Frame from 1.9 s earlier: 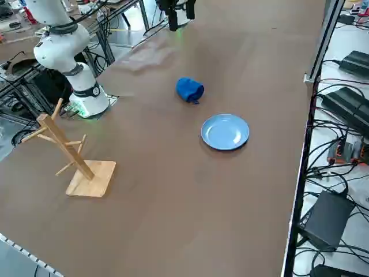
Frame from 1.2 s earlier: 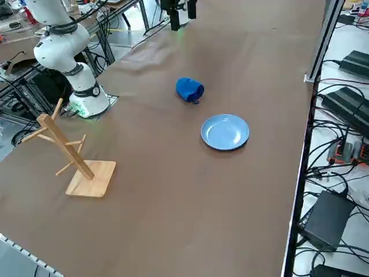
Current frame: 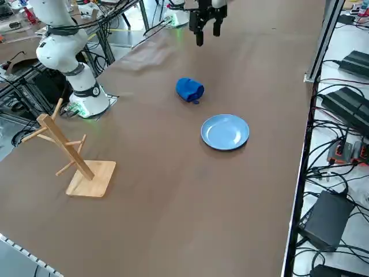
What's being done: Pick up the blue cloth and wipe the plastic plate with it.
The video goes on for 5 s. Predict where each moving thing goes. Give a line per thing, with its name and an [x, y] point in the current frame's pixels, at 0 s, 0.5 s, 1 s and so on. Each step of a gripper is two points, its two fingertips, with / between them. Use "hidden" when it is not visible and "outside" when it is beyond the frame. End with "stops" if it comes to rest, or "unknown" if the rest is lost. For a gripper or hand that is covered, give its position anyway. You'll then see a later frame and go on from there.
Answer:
gripper: [199, 45]/[216, 35] [204, 63]/[221, 55] [199, 70]/[215, 64] [191, 79]/[206, 73] [186, 78]/[201, 71] [187, 84]/[202, 76] [190, 85]/[204, 77] [188, 92]/[203, 85] [189, 95]/[202, 88] [195, 94]/[199, 92] [197, 94]/[198, 93]

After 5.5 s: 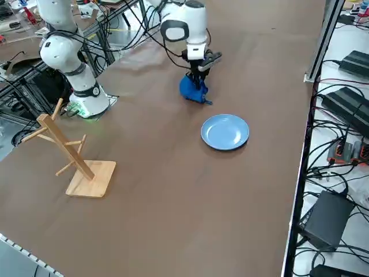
blue cloth: [193, 89] [198, 80] [202, 77] [205, 92] [209, 106] [213, 120] [216, 126] [218, 128] [220, 131] [221, 133] [221, 134]
gripper: [200, 88]/[201, 88] [204, 79]/[205, 78] [211, 67]/[212, 66] [212, 83]/[213, 82] [217, 106]/[218, 105] [222, 119]/[223, 117] [227, 117]/[228, 116] [228, 124]/[229, 123] [229, 128]/[230, 127] [229, 134]/[230, 133] [228, 137]/[229, 136]

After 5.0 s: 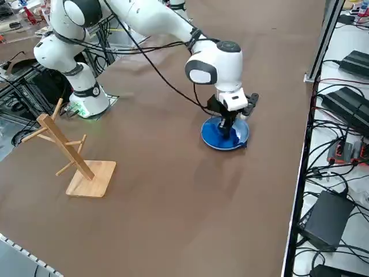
blue cloth: [221, 134] [221, 131] [224, 128] [229, 125] [231, 127] [231, 131] [230, 133] [226, 129] [222, 126] [220, 127] [222, 131]
gripper: [228, 137]/[229, 136] [227, 138]/[228, 136] [231, 126]/[232, 125] [236, 123]/[237, 121] [245, 126]/[246, 124] [244, 133]/[245, 132] [239, 135]/[240, 133] [229, 135]/[230, 134] [226, 128]/[227, 127] [229, 124]/[230, 123] [239, 129]/[239, 128]

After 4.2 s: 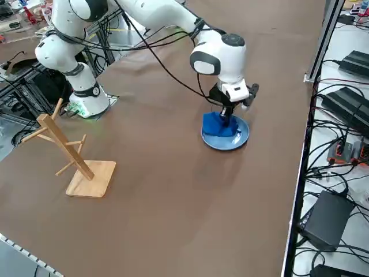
blue cloth: [220, 125] [221, 129] [223, 133] [222, 135] [217, 128] [220, 128] [227, 129] [230, 130] [225, 128] [219, 125] [224, 126]
gripper: [227, 124]/[228, 123] [234, 125]/[235, 124] [238, 134]/[239, 133] [230, 141]/[230, 140] [222, 129]/[223, 128] [229, 120]/[229, 119] [241, 125]/[242, 124] [239, 137]/[240, 135] [231, 141]/[231, 140] [223, 131]/[224, 130] [229, 127]/[230, 125]

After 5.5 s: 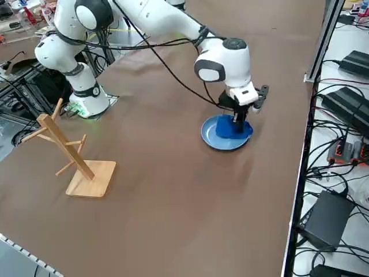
blue cloth: [233, 127] [227, 131] [220, 135] [226, 130] [232, 125] [235, 124] [231, 124] [226, 124] [221, 123] [220, 108] [220, 88]
gripper: [242, 130]/[242, 129] [236, 141]/[237, 139] [227, 141]/[227, 139] [230, 129]/[231, 127] [238, 125]/[239, 123] [243, 129]/[244, 128] [239, 132]/[239, 130] [228, 137]/[229, 136] [227, 127]/[228, 126] [232, 115]/[233, 114] [233, 86]/[234, 85]

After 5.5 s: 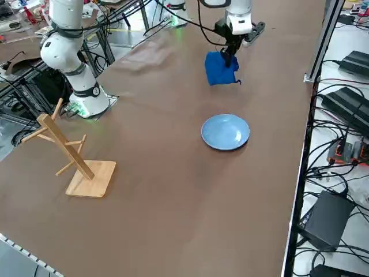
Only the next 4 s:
blue cloth: [221, 69] [211, 75] [201, 76] [193, 72] [194, 81] [196, 89] stops
gripper: [228, 65]/[229, 64] [216, 72]/[217, 71] [209, 75]/[210, 74] [199, 69]/[200, 69] [193, 80]/[197, 78] [194, 80]/[204, 72] [201, 84]/[213, 75] [208, 93]/[219, 81] [207, 76]/[218, 65]

